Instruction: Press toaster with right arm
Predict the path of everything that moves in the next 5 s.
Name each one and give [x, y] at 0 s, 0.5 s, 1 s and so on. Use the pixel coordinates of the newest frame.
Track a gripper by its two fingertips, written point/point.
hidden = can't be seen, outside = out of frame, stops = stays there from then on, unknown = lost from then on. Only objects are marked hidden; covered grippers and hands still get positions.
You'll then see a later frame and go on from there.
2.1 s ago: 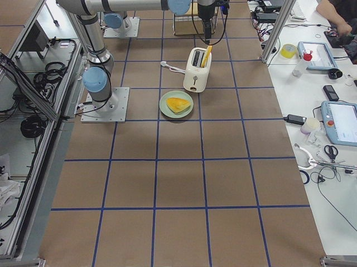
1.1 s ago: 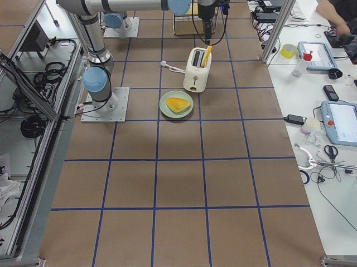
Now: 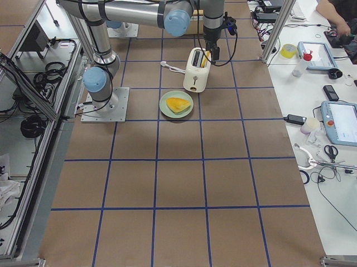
black robot gripper: [214, 62]/[214, 61] [208, 69]/[209, 68] [203, 75]/[204, 74] [199, 78]/[200, 78] [195, 82]/[196, 81] stops

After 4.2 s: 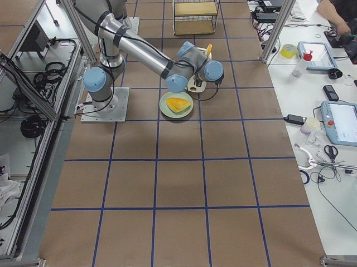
black robot gripper: [194, 80]/[195, 79] [194, 81]/[195, 80] [193, 82]/[194, 81] [193, 83]/[194, 82] [193, 84]/[194, 83] [193, 85]/[194, 84] [193, 86]/[194, 85] [196, 82]/[197, 82] [197, 77]/[199, 76] [197, 70]/[199, 69] [198, 63]/[199, 62]

